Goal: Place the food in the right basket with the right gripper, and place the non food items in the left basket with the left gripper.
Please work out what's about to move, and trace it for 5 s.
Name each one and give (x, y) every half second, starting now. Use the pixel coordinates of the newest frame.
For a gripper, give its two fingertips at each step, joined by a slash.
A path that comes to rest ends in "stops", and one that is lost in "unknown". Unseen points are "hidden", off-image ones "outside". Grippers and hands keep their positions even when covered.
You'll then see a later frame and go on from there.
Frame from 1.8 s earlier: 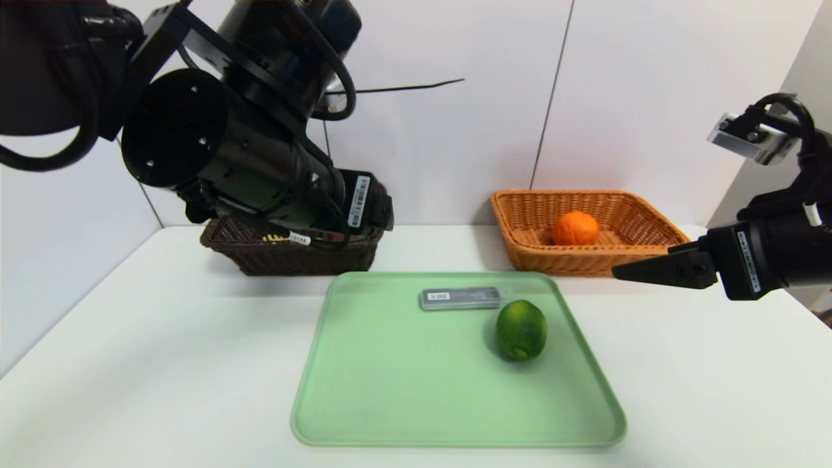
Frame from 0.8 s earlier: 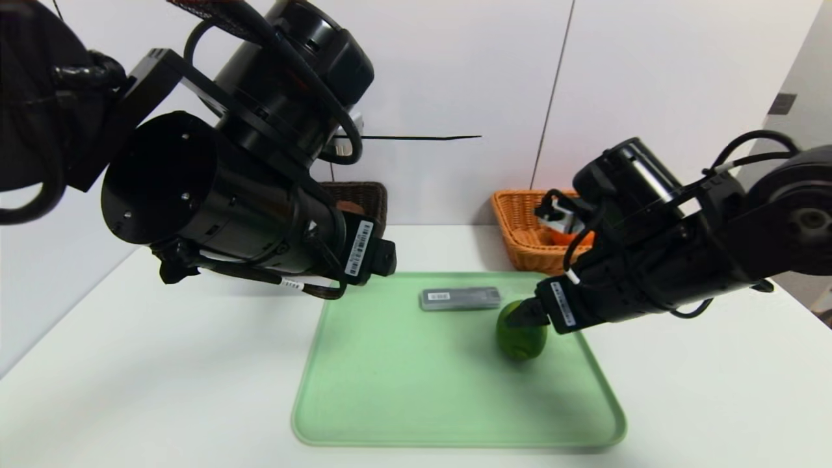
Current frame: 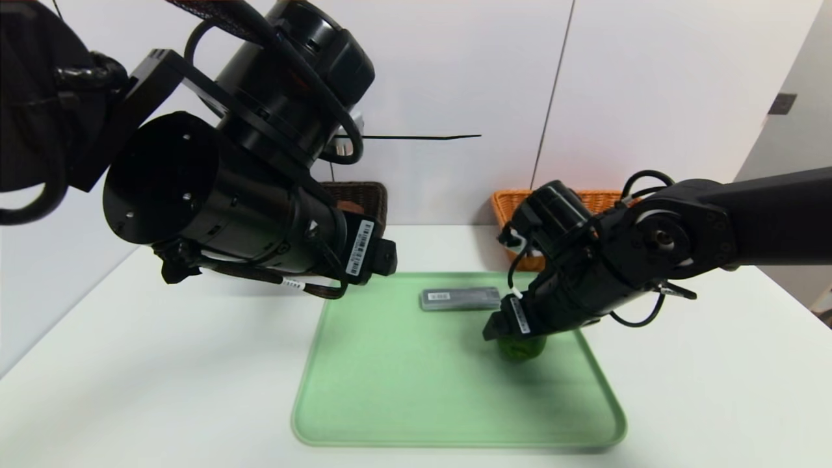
green lime: (521, 330) (522, 322) (536, 288) (584, 211) (616, 192) (625, 193) (620, 205) (618, 215) (616, 225) (621, 232) (625, 237)
robot's left gripper: (309, 242)/(391, 262) (309, 241)/(391, 261) (308, 239)/(391, 259) (307, 238)/(390, 258) (307, 238)/(390, 258) (308, 239)/(390, 260) (308, 240)/(390, 261) (309, 240)/(391, 260) (308, 237)/(391, 257) (345, 214)/(419, 240) (425, 211)/(487, 247)
robot's right gripper: (492, 338)/(550, 323) (506, 336)/(539, 327) (519, 305)/(553, 297) (569, 218)/(606, 216) (601, 198)/(636, 198) (606, 199)/(638, 200) (607, 210)/(638, 210) (600, 212)/(645, 212) (613, 194)/(668, 194) (632, 190)/(699, 197) (675, 192)/(747, 201)

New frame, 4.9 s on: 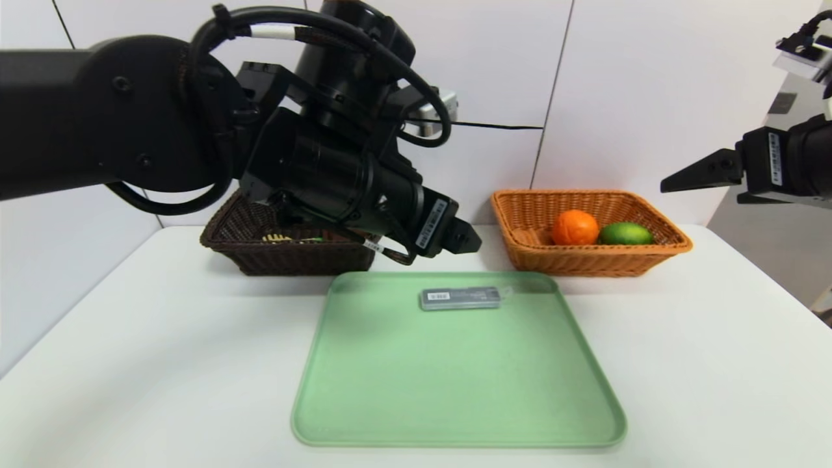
flat grey plastic case: (462, 298) (462, 298) (462, 298) (462, 298) (462, 298) (462, 298) (462, 298) (465, 302) (470, 277) (452, 228) (378, 169)
robot's left gripper: (411, 208)/(477, 241) (439, 229)/(483, 271) (440, 252)/(473, 294) (453, 262)/(485, 304) (457, 278)/(488, 321) (457, 284)/(488, 325) (456, 287)/(487, 328) (462, 297)/(478, 318) (465, 295)/(474, 307) (454, 226)/(466, 239) (371, 160)/(384, 171)
robot's right gripper: (667, 190)/(738, 200) (689, 196)/(763, 205) (701, 208)/(775, 217) (701, 218)/(776, 226) (700, 225)/(775, 233) (697, 227)/(772, 234) stops

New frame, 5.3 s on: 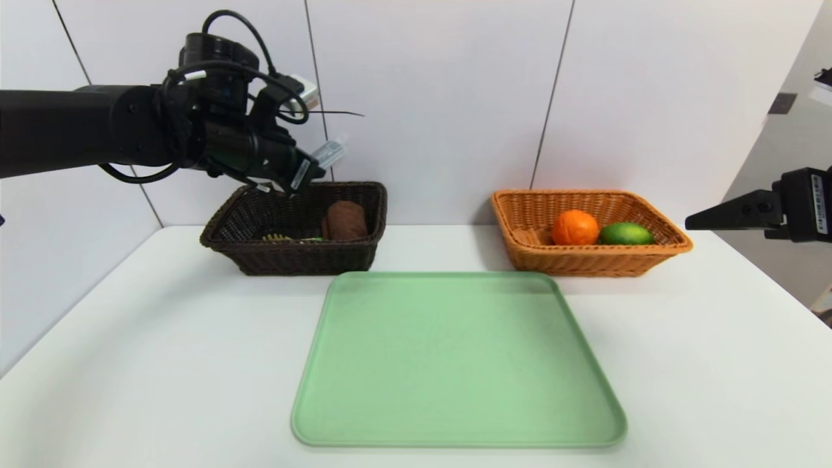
flat grey plastic case: (317, 161) (295, 193) (299, 212) (305, 230) stops
robot's left gripper: (310, 162)/(323, 170) (288, 193)/(300, 200) (287, 203)/(305, 213) (275, 191)/(309, 203) (239, 171)/(292, 176) (104, 236)/(188, 247) outside/(22, 366) outside outside outside outside
robot's right gripper: (692, 227)/(767, 234) (692, 230)/(766, 236) (692, 230)/(766, 237) (694, 230)/(768, 237) (718, 225)/(794, 227) (819, 289)/outside outside outside outside outside outside

